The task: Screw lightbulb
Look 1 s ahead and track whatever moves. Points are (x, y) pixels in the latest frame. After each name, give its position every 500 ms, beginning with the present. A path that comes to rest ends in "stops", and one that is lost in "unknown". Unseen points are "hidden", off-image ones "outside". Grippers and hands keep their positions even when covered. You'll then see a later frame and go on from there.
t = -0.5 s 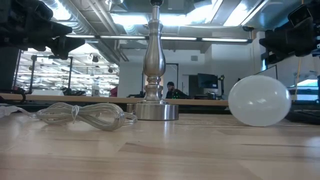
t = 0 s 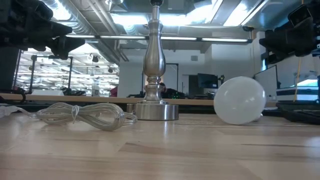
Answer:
white light bulb: (240, 100) (231, 102) (230, 102)

